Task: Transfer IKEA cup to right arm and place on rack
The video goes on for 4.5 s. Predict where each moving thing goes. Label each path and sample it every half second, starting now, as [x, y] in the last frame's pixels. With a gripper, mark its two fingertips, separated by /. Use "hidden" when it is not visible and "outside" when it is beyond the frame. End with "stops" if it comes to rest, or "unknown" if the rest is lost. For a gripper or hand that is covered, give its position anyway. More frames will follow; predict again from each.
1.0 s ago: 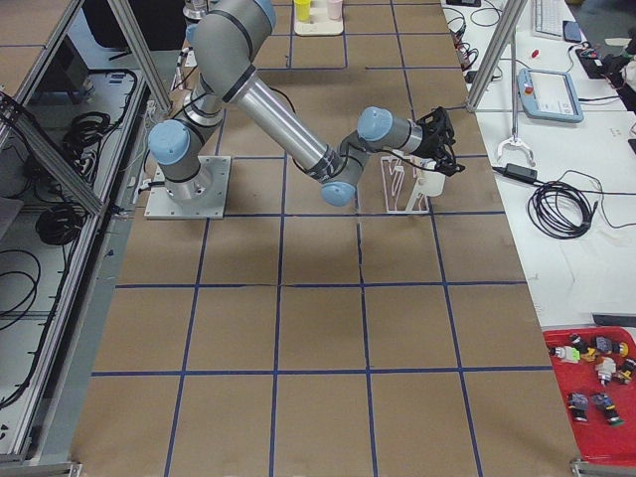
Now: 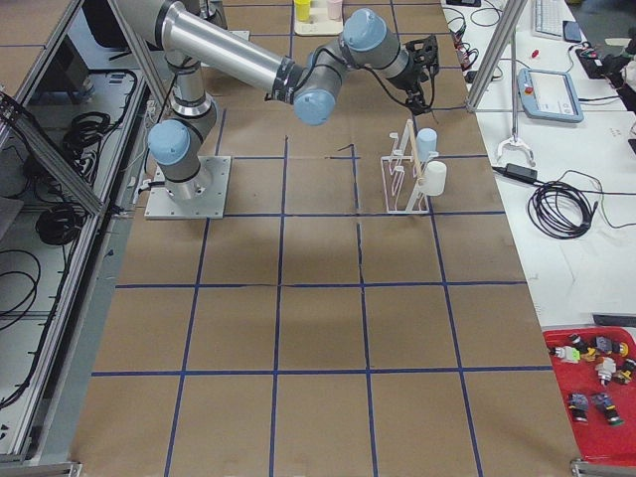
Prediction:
robot's right gripper: [422, 82]/[424, 111] [374, 90]/[372, 114] [341, 77]/[342, 97] [335, 70]/[336, 90] stops

